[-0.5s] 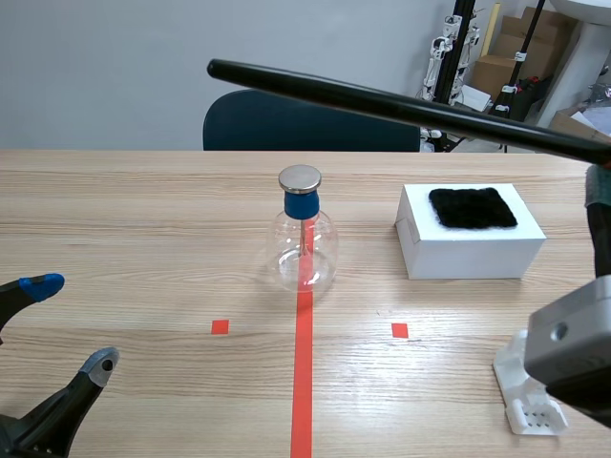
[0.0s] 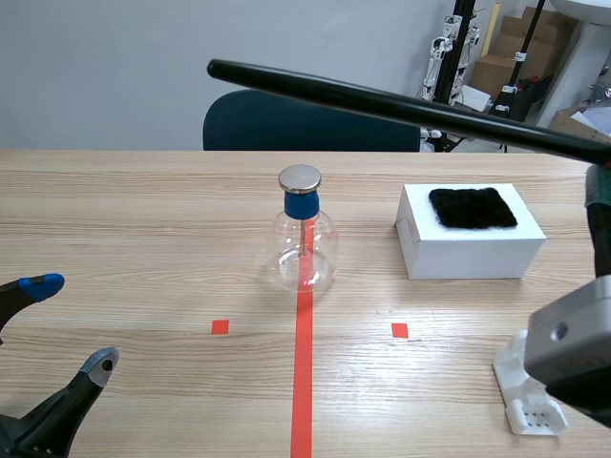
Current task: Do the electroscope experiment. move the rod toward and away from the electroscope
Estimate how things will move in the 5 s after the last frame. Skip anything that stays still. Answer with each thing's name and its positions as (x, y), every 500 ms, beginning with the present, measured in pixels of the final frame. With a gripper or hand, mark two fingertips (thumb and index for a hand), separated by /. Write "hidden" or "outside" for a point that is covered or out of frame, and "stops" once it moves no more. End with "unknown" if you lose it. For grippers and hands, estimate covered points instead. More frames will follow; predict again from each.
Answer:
black rod with red handle: (430, 115) (467, 111) (504, 106) (497, 97) (478, 86) (451, 108) (422, 137) (441, 90) (535, 29) (411, 192) (384, 246)
human hand: outside outside (34, 57)/(71, 71) outside outside outside outside outside outside outside (146, 126)/(123, 156)
robot's right gripper: (608, 178)/outside outside outside outside outside (533, 131)/(536, 120) (523, 138)/(525, 128) (557, 110)/(563, 99) outside (584, 273)/(600, 260) (535, 337)/(548, 325)

